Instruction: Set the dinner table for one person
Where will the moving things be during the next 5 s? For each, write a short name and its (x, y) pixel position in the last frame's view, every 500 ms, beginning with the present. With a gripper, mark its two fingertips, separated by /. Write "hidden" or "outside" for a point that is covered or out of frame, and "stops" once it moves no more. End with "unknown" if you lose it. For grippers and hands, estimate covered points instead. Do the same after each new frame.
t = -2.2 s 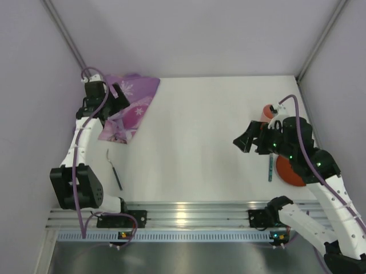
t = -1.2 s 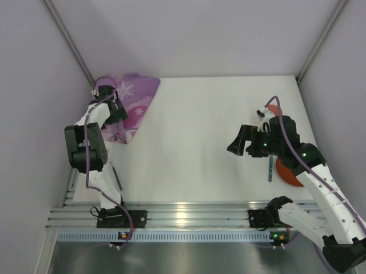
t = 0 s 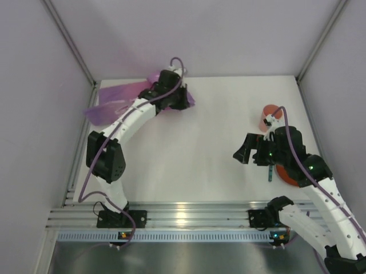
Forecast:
purple snowflake placemat: (137, 99) (213, 129) (213, 130) (213, 130) (213, 130) (213, 130) (214, 131) (206, 141) (206, 141) (204, 140) (201, 137)
robot's left gripper: (187, 106)/(188, 106) (205, 135)/(223, 136) (160, 119)/(177, 113) (164, 116)/(180, 109) (165, 126)/(178, 121) (172, 123)/(172, 123) (166, 125)/(166, 125) (138, 171)/(158, 161) (161, 139)/(179, 134) (156, 137)/(172, 132) (151, 135)/(167, 129)
robot's right gripper: (234, 155)/(253, 156) (245, 157)/(266, 158) (243, 155)/(264, 157) (240, 154)/(261, 156) (240, 153)/(261, 155) (241, 154)/(262, 154) (238, 158)/(258, 157) (233, 162)/(252, 164) (216, 143)/(234, 145) (204, 130)/(220, 132) (205, 125)/(222, 127)

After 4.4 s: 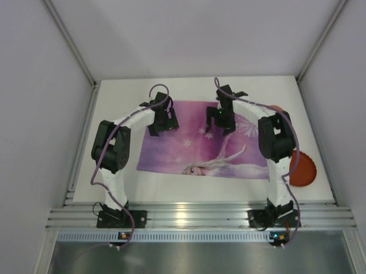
purple snowflake placemat: (205, 140) (201, 138) (198, 136) stops
salmon pink cup: (272, 119) (272, 119) (272, 119) (262, 103) (251, 87) (239, 101) stops
green-handled fork: hidden hidden (114, 170) (114, 170) (114, 170) (114, 170) (114, 170) (114, 170) (114, 170) (120, 155) (144, 125)
robot's left gripper: (159, 135)/(175, 130) (151, 138)/(167, 132) (149, 127)/(166, 120) (148, 130)/(165, 123) (145, 132)/(163, 126) (133, 134)/(152, 128) (107, 157)/(126, 146) (96, 176)/(111, 163) (106, 170)/(111, 166) (109, 160)/(109, 160) (156, 115)/(156, 115)
robot's right gripper: (207, 133)/(223, 135) (203, 128)/(219, 130) (257, 92)/(276, 102) (273, 118)/(287, 127) (265, 98)/(266, 98) (245, 105)/(246, 106) (236, 102)/(250, 107) (247, 116)/(265, 122) (248, 137)/(266, 143) (251, 134)/(269, 139) (257, 142)/(276, 148)

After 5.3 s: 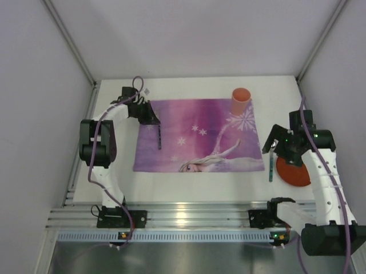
red-brown plate: (296, 168) (296, 168) (296, 167) (289, 161) (241, 138) (207, 131) (202, 131) stops
green-handled spoon: (271, 159) (271, 159) (271, 159) (271, 159) hidden (271, 159) (271, 159) (271, 159) (272, 155) (276, 141) (237, 139)
robot's left gripper: (160, 123)/(160, 123) (152, 128)/(165, 123) (153, 128)/(166, 122) (152, 130)/(165, 124) (146, 125)/(160, 118) (136, 132)/(152, 126) (134, 140)/(150, 133) (142, 143)/(157, 136) stops
robot's right gripper: (265, 152)/(286, 162) (274, 150)/(292, 162) (277, 153)/(287, 159) (286, 155)/(286, 155) (235, 112)/(235, 112) (191, 130)/(191, 130) (189, 137)/(204, 135) (263, 155)/(276, 162) (272, 166)/(273, 166) (279, 152)/(280, 153) (237, 146)/(238, 146)

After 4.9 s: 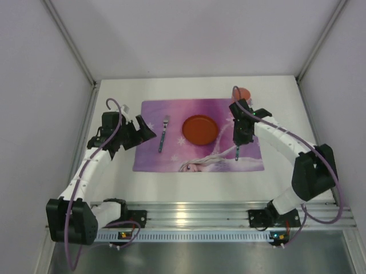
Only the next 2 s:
green-handled spoon: (238, 140) (229, 135) stops
robot's left gripper: (140, 142)/(155, 135) (136, 144)/(151, 137) (133, 144)/(149, 137) (122, 127)/(141, 119) (112, 135)/(133, 133)
robot's right gripper: (239, 143)/(240, 143) (229, 140)/(230, 140) (226, 140)/(243, 139) (247, 151)/(266, 153) (246, 159)/(264, 163)

